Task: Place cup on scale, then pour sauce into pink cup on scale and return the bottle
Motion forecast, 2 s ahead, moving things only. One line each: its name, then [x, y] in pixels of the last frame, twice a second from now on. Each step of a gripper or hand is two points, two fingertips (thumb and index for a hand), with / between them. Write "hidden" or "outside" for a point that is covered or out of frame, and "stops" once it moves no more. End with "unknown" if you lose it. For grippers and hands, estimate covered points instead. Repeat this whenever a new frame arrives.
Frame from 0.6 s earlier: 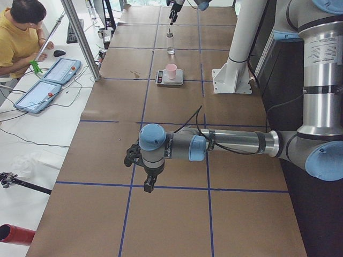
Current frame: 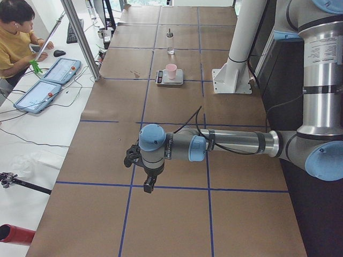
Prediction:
human hand on the left: [44, 53]/[48, 55] [44, 53]/[48, 55] [44, 53]/[48, 55] [43, 54]/[47, 57] [38, 58]/[42, 64]
robot's right gripper: [168, 7]/[167, 2] [178, 7]/[178, 2] stops

